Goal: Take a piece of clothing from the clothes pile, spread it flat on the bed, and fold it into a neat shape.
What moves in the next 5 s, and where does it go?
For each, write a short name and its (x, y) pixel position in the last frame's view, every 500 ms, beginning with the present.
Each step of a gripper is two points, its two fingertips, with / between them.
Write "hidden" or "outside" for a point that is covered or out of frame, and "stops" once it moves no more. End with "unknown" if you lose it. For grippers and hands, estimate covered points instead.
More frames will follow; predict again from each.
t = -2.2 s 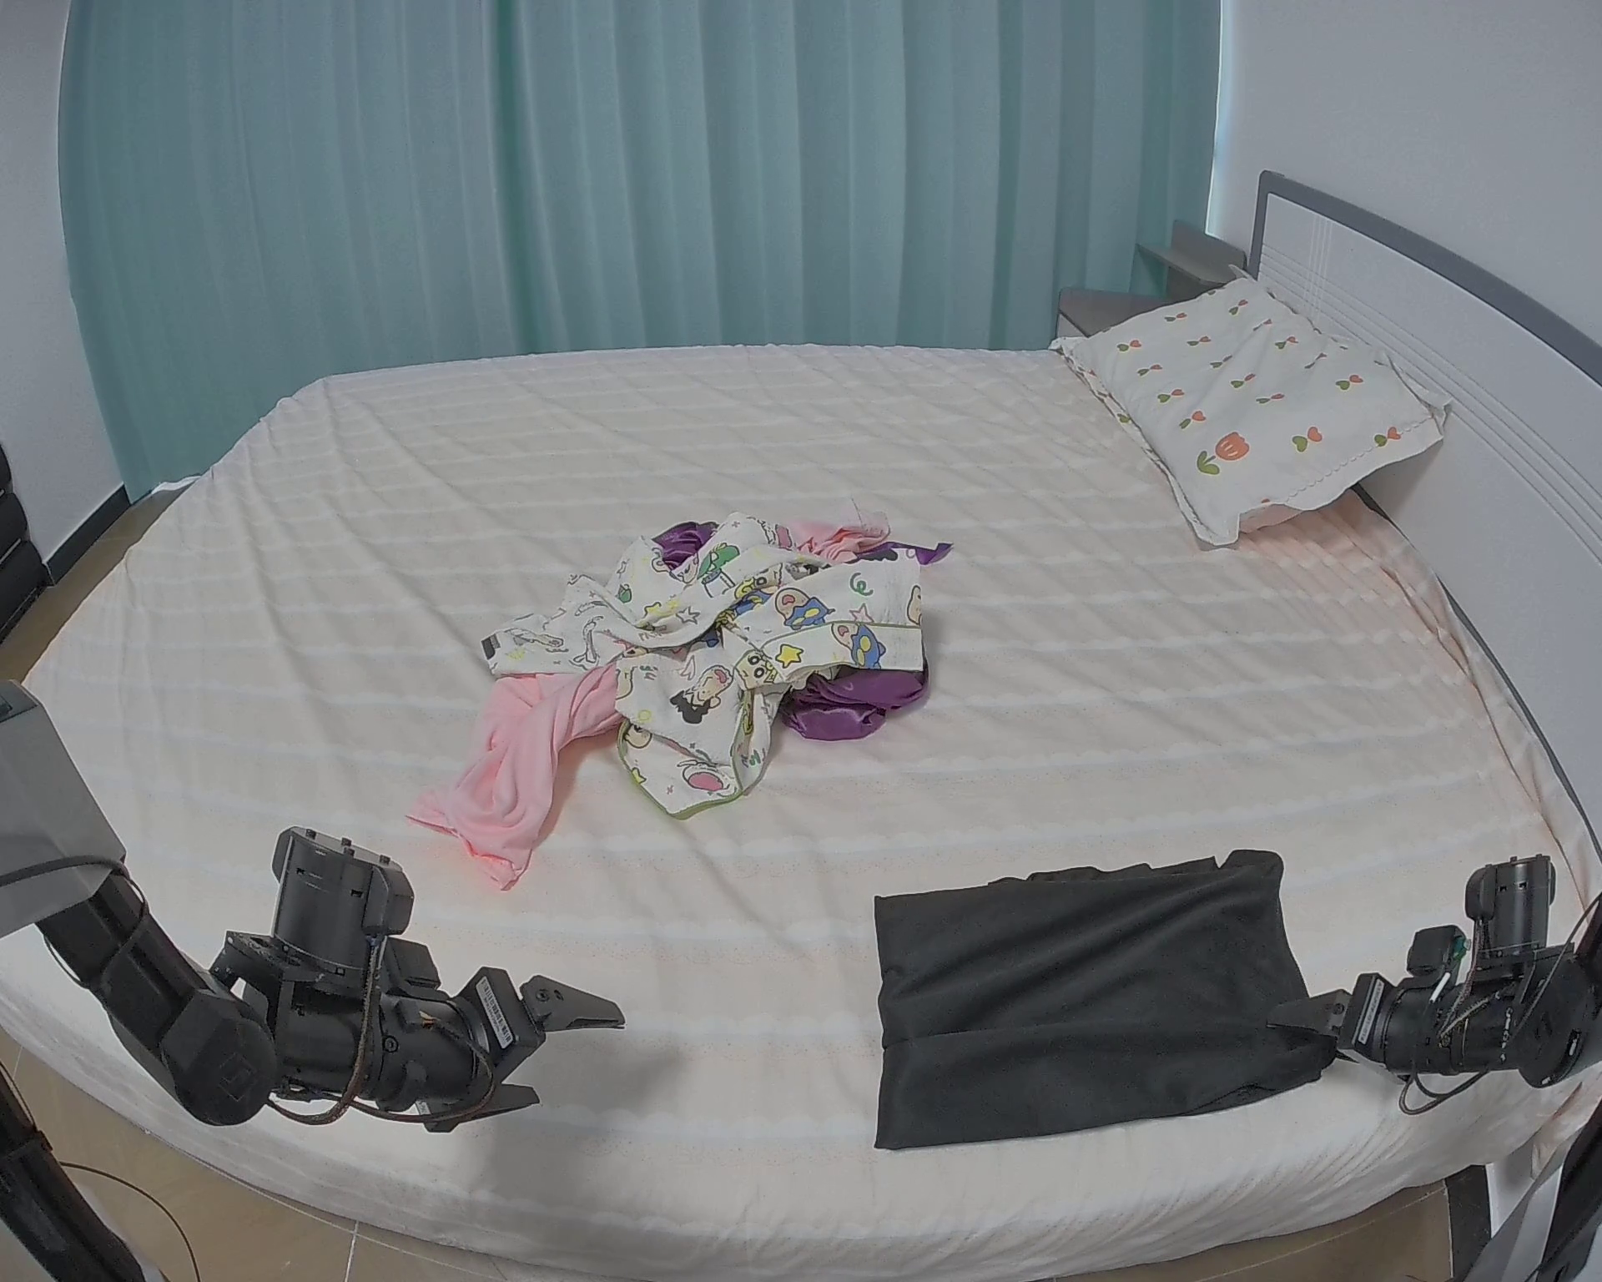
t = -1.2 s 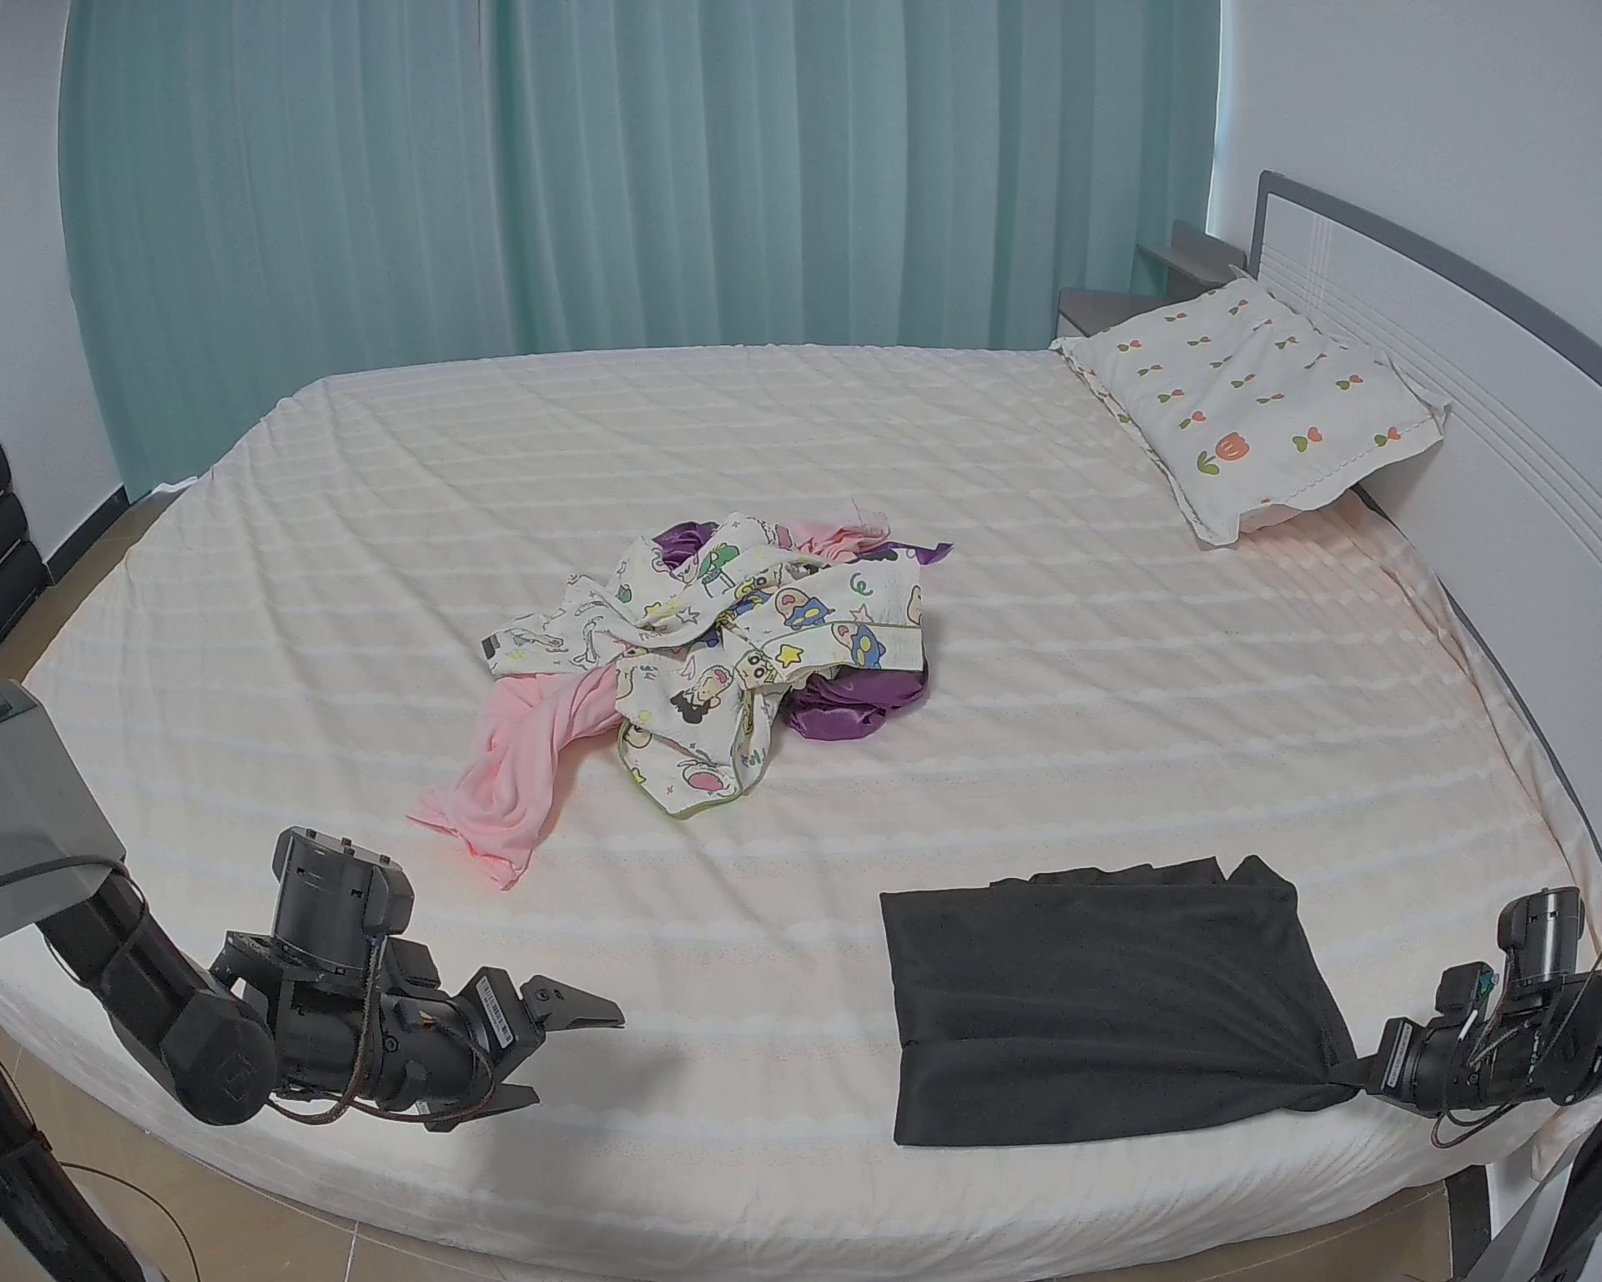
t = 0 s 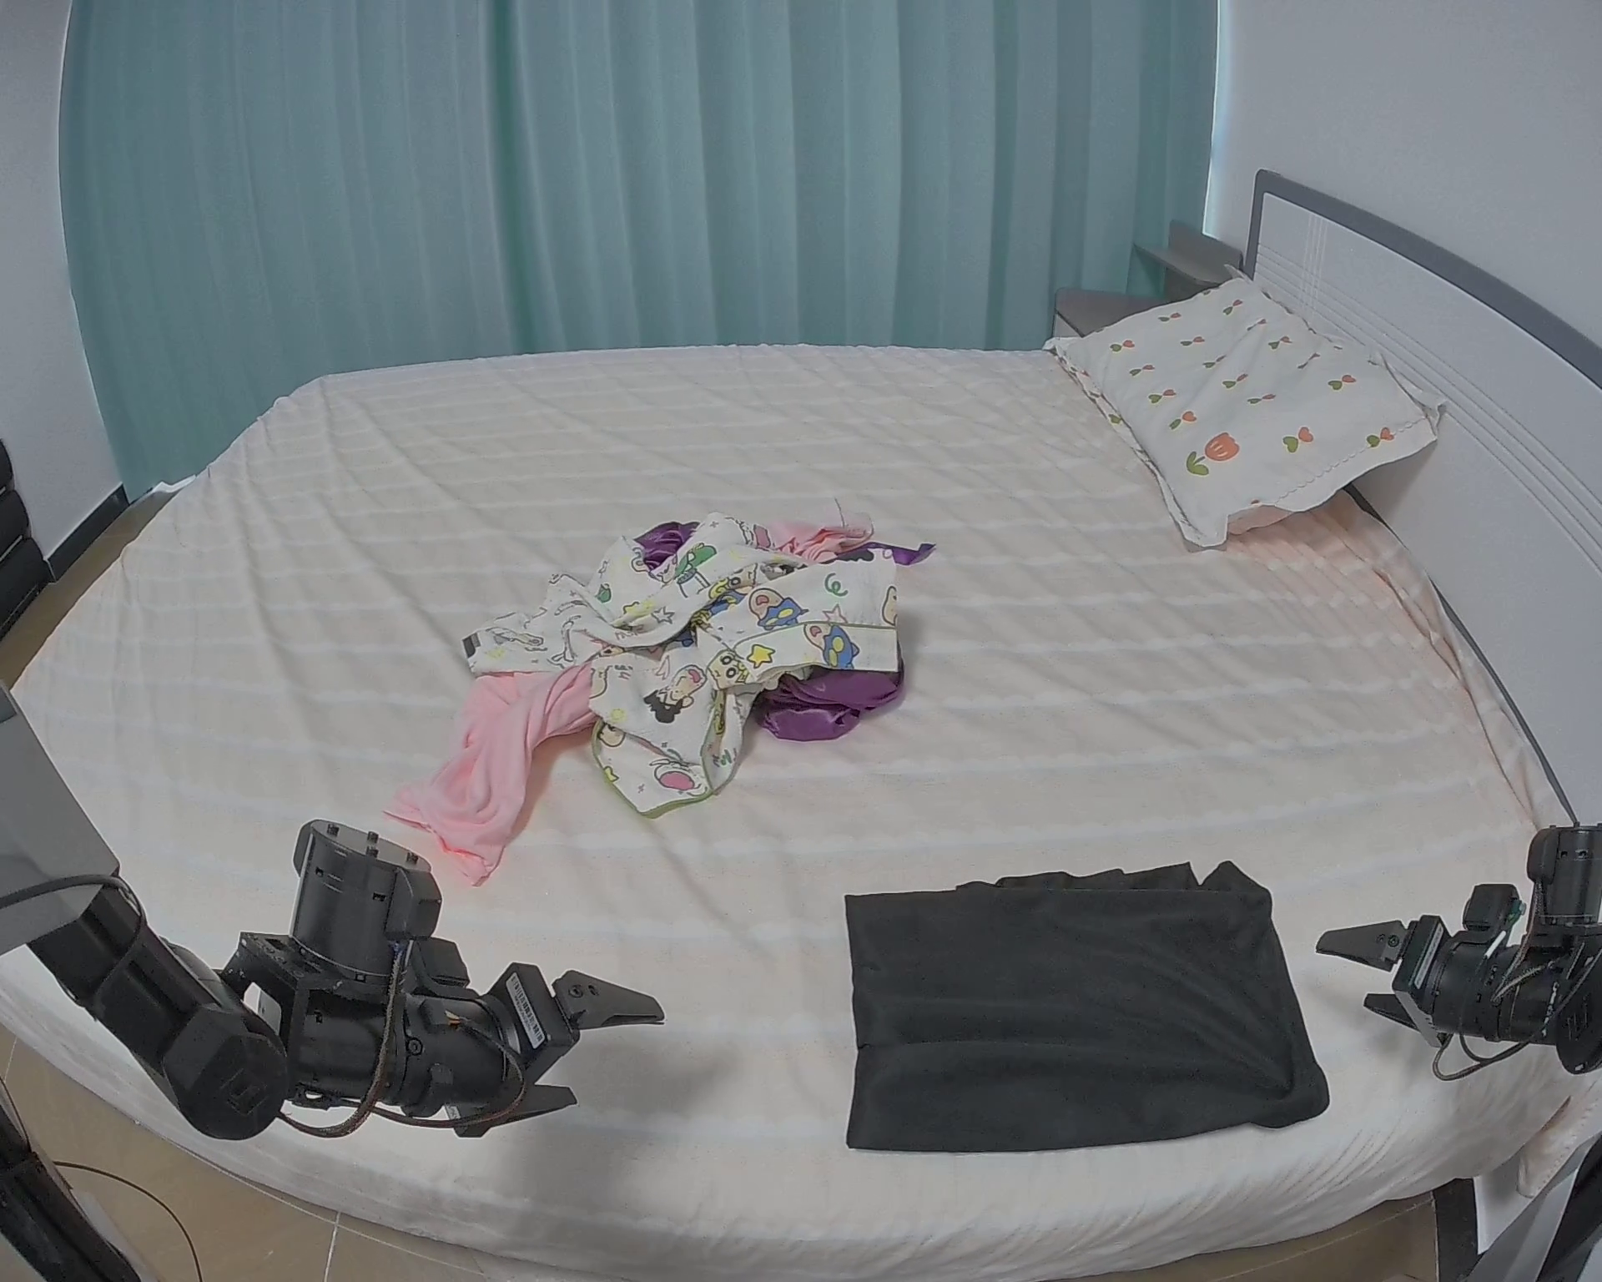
dark gray folded garment: (1076, 1012) (1007, 1025) (938, 1039) (924, 1042) (924, 1042) (918, 1042) (879, 1048) (844, 1055) (816, 1061) (787, 1067) (771, 1078)
robot's left gripper: (574, 1096)/(660, 1014) (589, 1090)/(679, 1012) (636, 1042)/(739, 991) (694, 1020)/(796, 974) (754, 1025)/(790, 1010) (747, 1026)/(756, 1022) (685, 1026)/(693, 1021) (635, 1019)/(643, 1014) (587, 1016)/(595, 1011) (564, 1012)/(571, 1007) (558, 1023)/(565, 1018)
robot's right gripper: (1325, 939)/(1371, 996) (1324, 950)/(1370, 1006) (1319, 961)/(1364, 1017) (1317, 966)/(1361, 1021) (1314, 971)/(1359, 1027) stops

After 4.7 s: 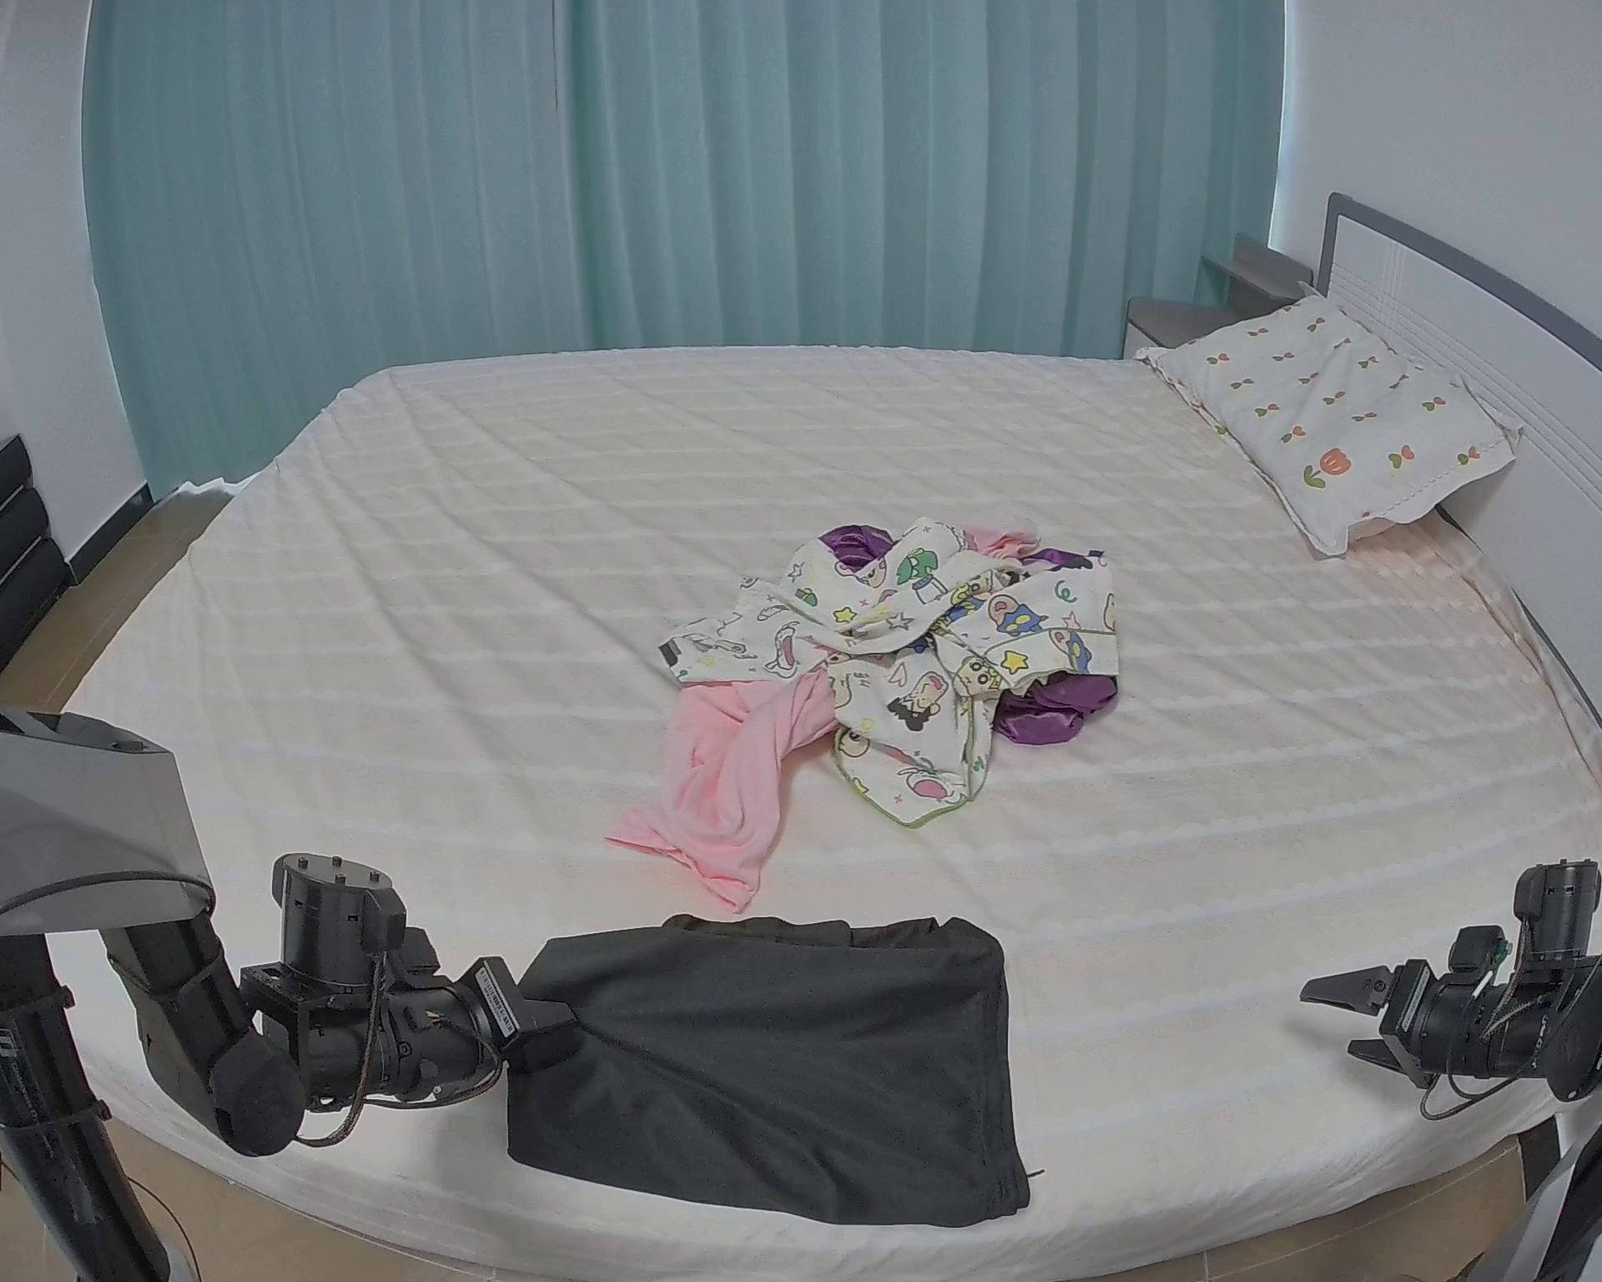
dark gray folded garment: (776, 1069) (767, 1083) (764, 1089) (764, 1089) (763, 1089) (761, 1089) (760, 1084) (756, 1057) (754, 1059) (753, 1046) (753, 1025)
robot's left gripper: (561, 1017)/(568, 1012) (557, 1028)/(564, 1022) (498, 1037)/(569, 970) (517, 1009)/(585, 945) (563, 963)/(569, 957) (555, 954)/(560, 948) (556, 955)/(561, 949) (548, 934)/(553, 928) (523, 974)/(574, 912) (488, 1032)/(545, 962) (500, 1061)/(566, 1003)
robot's right gripper: (1308, 988)/(1354, 1043) (1308, 974)/(1353, 1027) (1303, 976)/(1348, 1028) (1274, 936)/(1319, 991) (1184, 917)/(1238, 976) (993, 895)/(1066, 942) (949, 945)/(962, 951) (965, 870)/(970, 873) (932, 851)/(1007, 899) (956, 912)/(1035, 955) (927, 963)/(1013, 998)

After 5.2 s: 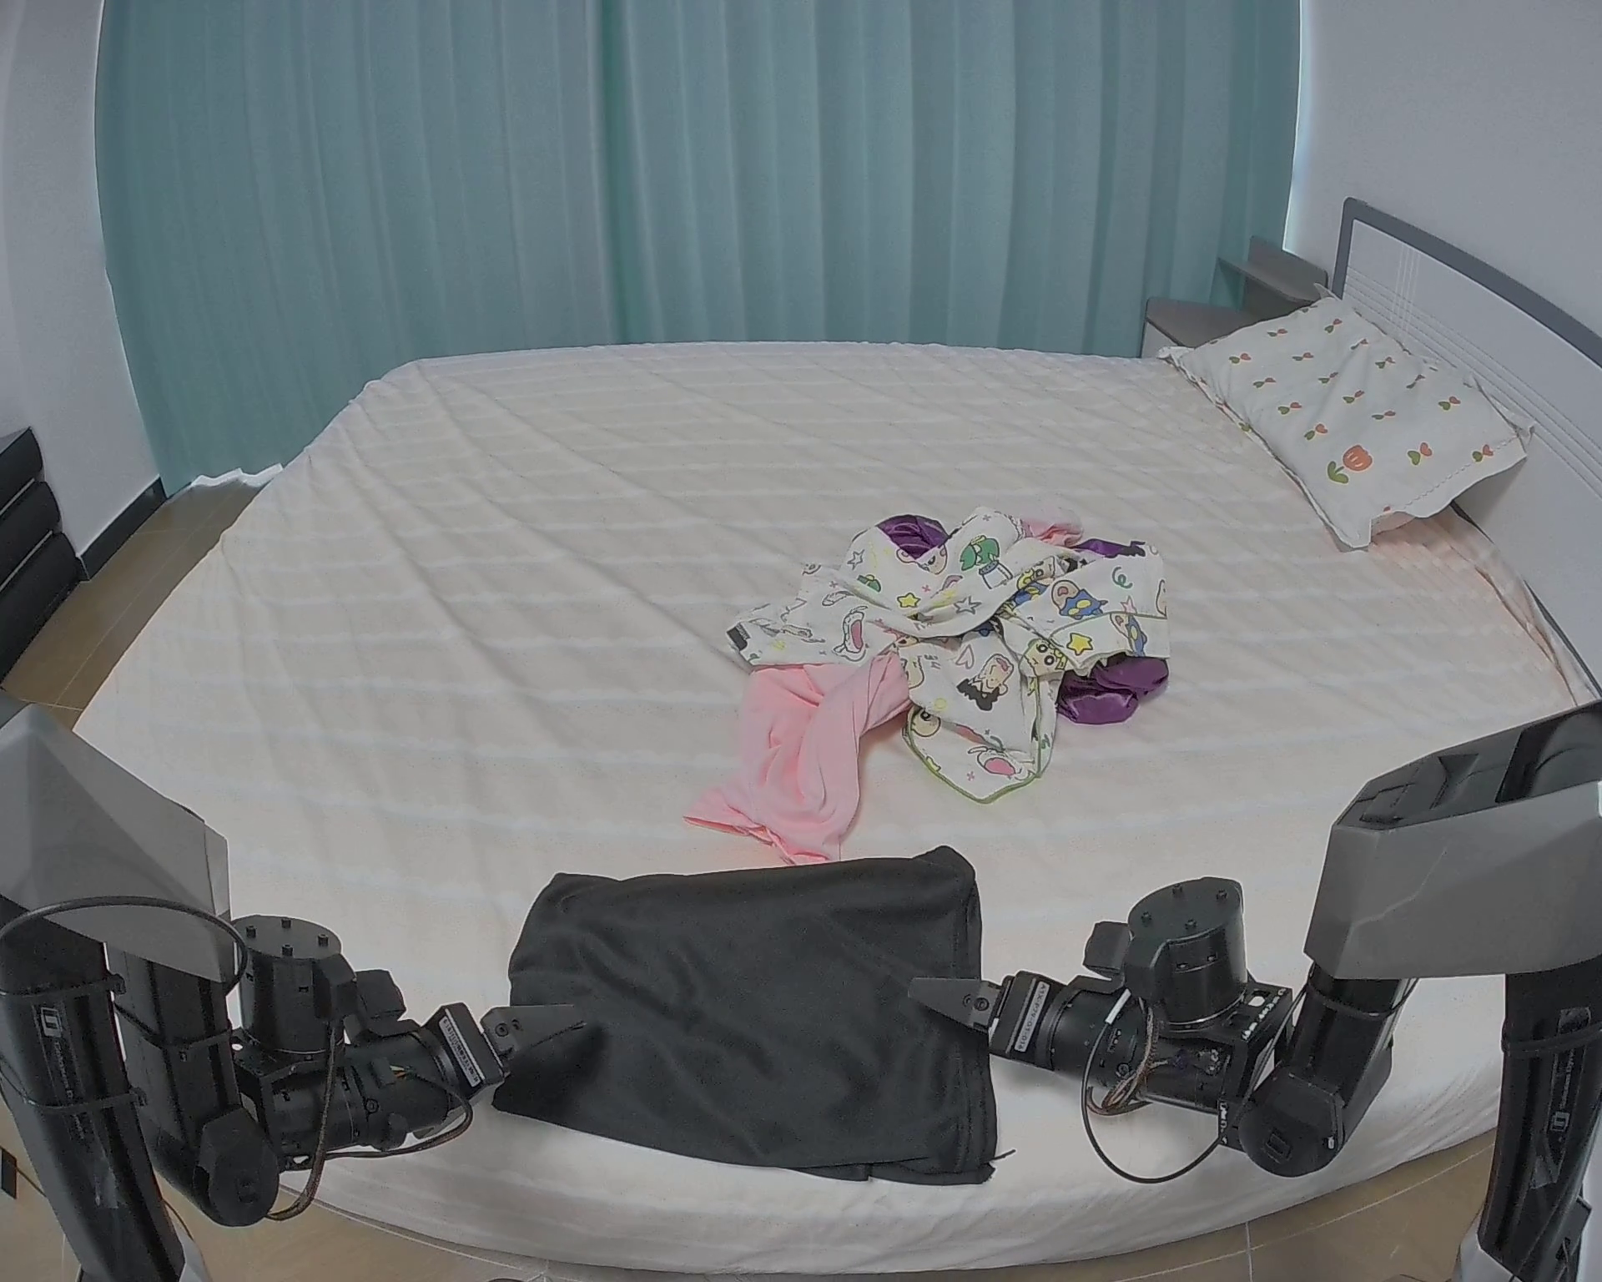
robot's left gripper: (510, 1072)/(578, 1016) (536, 1096)/(541, 1093) (537, 1105)/(543, 1103) (535, 1108)/(541, 1106) (536, 1119)/(542, 1116) (483, 1112)/(566, 1073) (411, 976)/(479, 926) (272, 858)/(352, 823) (147, 898)/(238, 879) (1, 972)/(90, 967) (11, 1048)/(109, 1066)
robot's right gripper: (918, 981)/(1006, 1013) (922, 1036)/(1014, 1060) (906, 1090)/(1003, 1094) (949, 1134)/(966, 1133) (970, 1149)/(976, 1148) (953, 1100)/(1049, 1097) (1136, 904)/(1217, 934) (1335, 837)/(1408, 855) (1463, 971)/(1530, 949) (1515, 1045)/(1591, 1003) (1535, 1047)/outside

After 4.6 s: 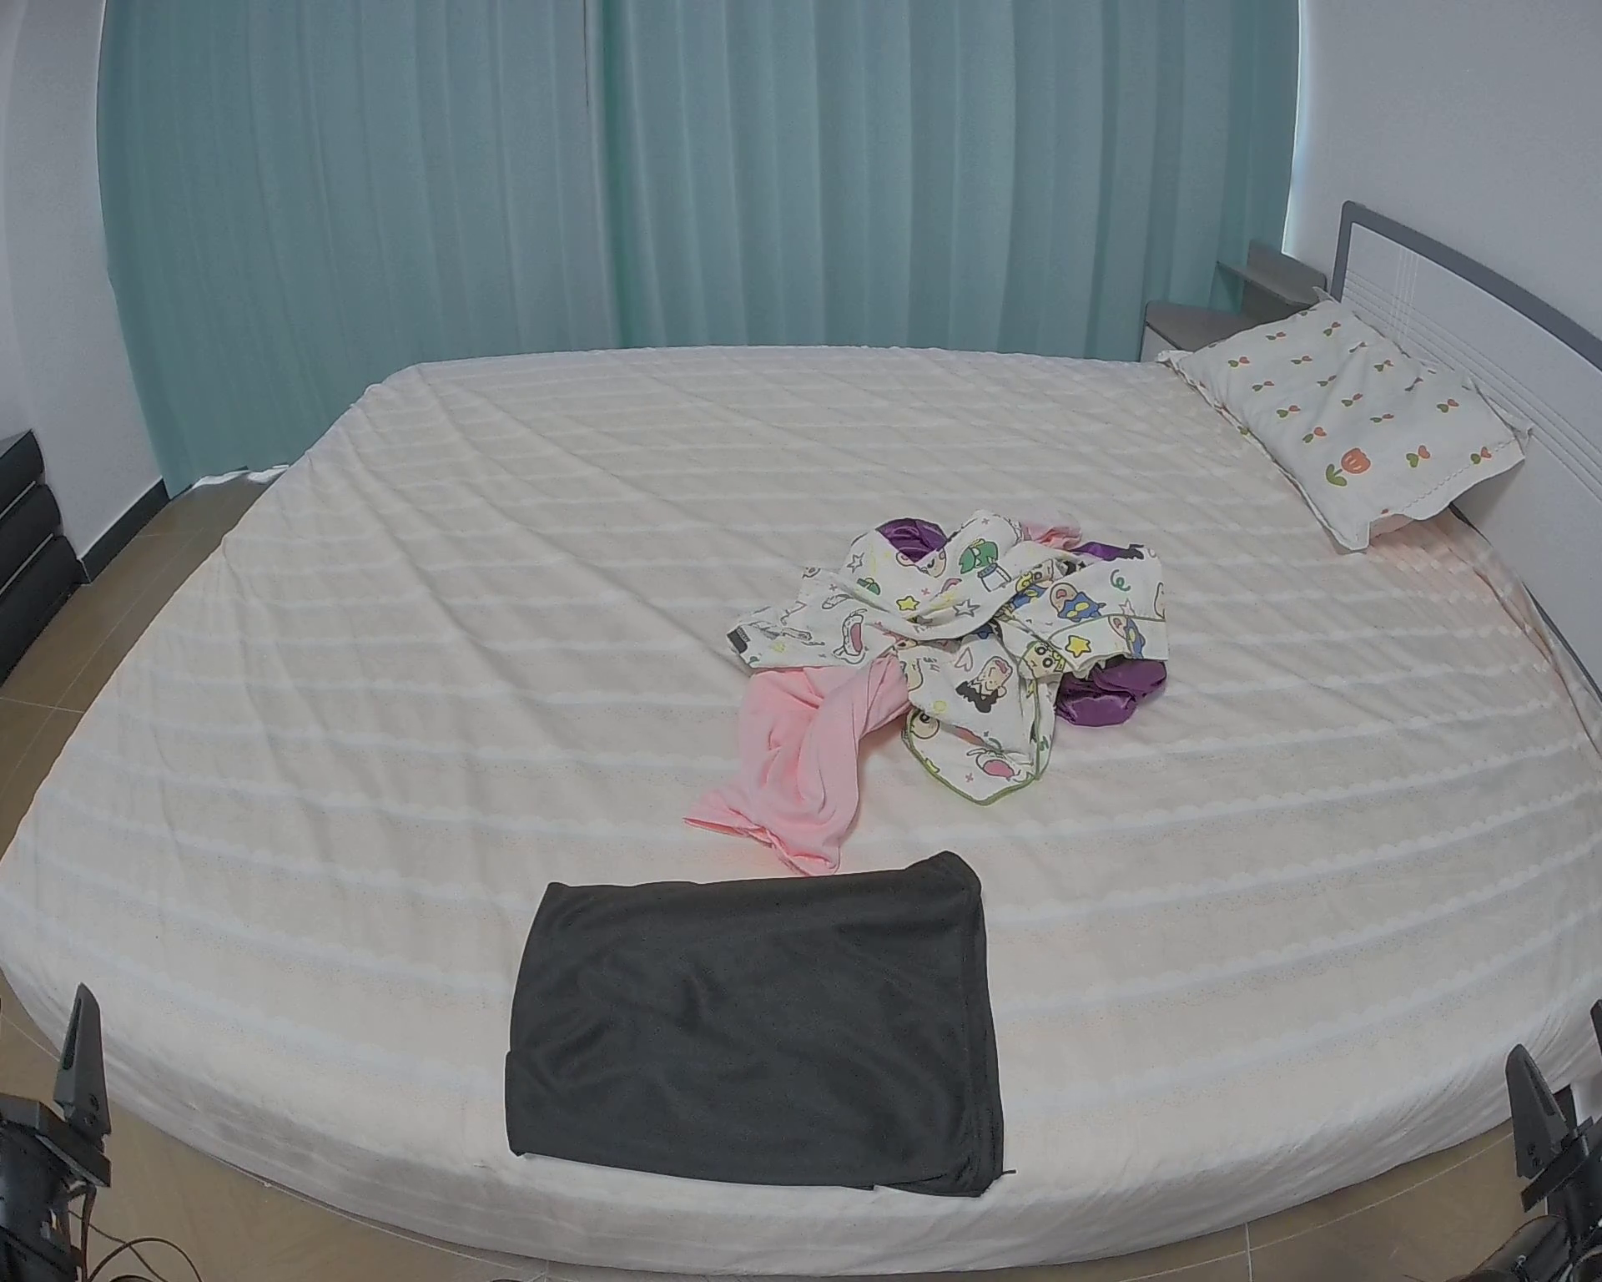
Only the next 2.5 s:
robot's left gripper: outside/(86, 991) (27, 1045)/(129, 1078) (64, 1051)/(177, 1118) (65, 1052)/(175, 1116) (104, 1072)/(223, 1146) (74, 1069)/(183, 1122)
robot's right gripper: (1521, 1044)/(1597, 1004) (1532, 1050)/outside (1495, 1095)/(1578, 1020) (1513, 1072)/(1595, 1021) stops

